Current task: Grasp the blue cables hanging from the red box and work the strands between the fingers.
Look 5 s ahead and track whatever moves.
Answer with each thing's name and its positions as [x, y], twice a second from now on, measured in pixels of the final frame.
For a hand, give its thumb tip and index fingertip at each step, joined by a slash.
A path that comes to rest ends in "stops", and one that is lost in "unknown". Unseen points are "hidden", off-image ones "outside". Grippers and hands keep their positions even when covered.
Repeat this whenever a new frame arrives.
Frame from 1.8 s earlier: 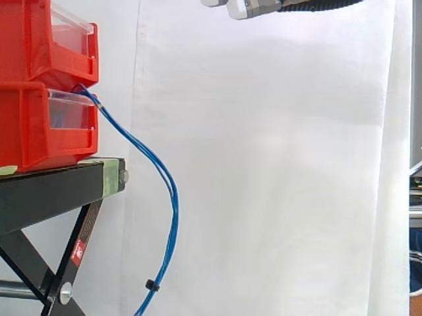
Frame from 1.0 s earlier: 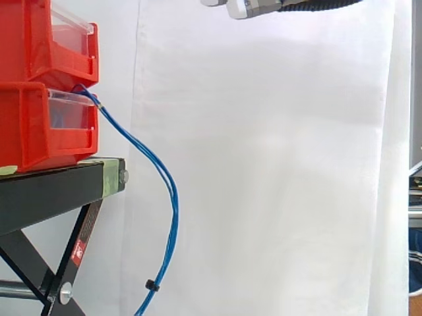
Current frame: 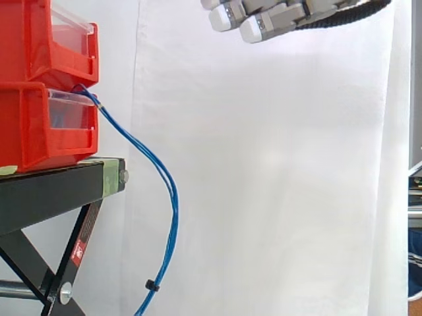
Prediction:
blue cable bundle: [170, 186] [170, 186] [170, 186] [170, 186] [170, 186] [169, 186] [169, 186] [167, 187] [179, 183] [180, 184] [167, 188]
five-fingered robot hand: outside [285, 0]/[200, 82] [274, 49]/[189, 135] [259, 96]/[174, 182] [225, 134]/[140, 205] [171, 177]/[96, 238] [143, 181]/[65, 246] [146, 147]/[59, 216] [178, 98]/[81, 163] [200, 69]/[98, 129] [198, 78]/[96, 136]

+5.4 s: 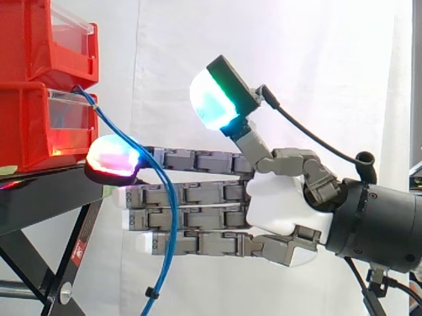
blue cable bundle: [169, 188] [167, 188] [168, 187] [181, 181] [196, 175] [213, 168] [218, 158] [216, 168] [207, 173] [204, 174] [204, 172]
five-fingered robot hand: [193, 95]/[91, 151] [191, 105]/[90, 163] [190, 114]/[88, 173] [189, 114]/[87, 178] [189, 113]/[85, 182] [189, 102]/[86, 179] [194, 67]/[94, 147] [183, 93]/[103, 171] [161, 108]/[93, 190] [152, 109]/[87, 193] [147, 107]/[82, 192]

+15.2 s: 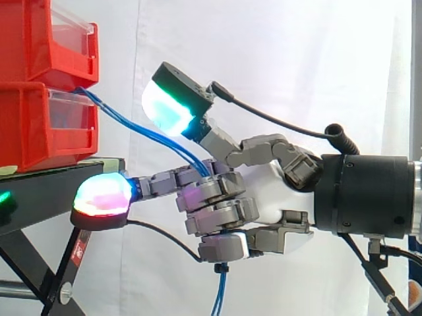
blue cable bundle: [203, 172] [203, 172] [203, 172] [202, 172] [205, 169] [212, 163] [221, 154] [229, 146] [235, 142] [246, 136] [257, 129]
five-fingered robot hand: [144, 105]/[78, 193] [144, 105]/[78, 193] [144, 105]/[78, 193] [135, 96]/[68, 187] [115, 91]/[61, 193] [117, 80]/[68, 183] [117, 52]/[66, 153] [108, 24]/[58, 120] [110, 26]/[68, 108] [118, 31]/[89, 86] [127, 35]/[109, 63]

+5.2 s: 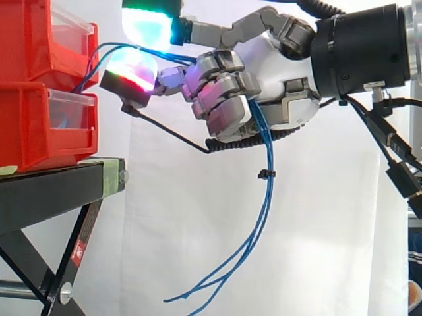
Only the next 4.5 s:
five-fingered robot hand: [130, 37]/[117, 55] [128, 44]/[119, 58] [131, 55]/[113, 65] [134, 65]/[106, 71] [132, 43]/[121, 60] [136, 32]/[131, 59] [142, 37]/[144, 62] [144, 36]/[147, 64] [142, 54]/[145, 67] [145, 48]/[137, 70]

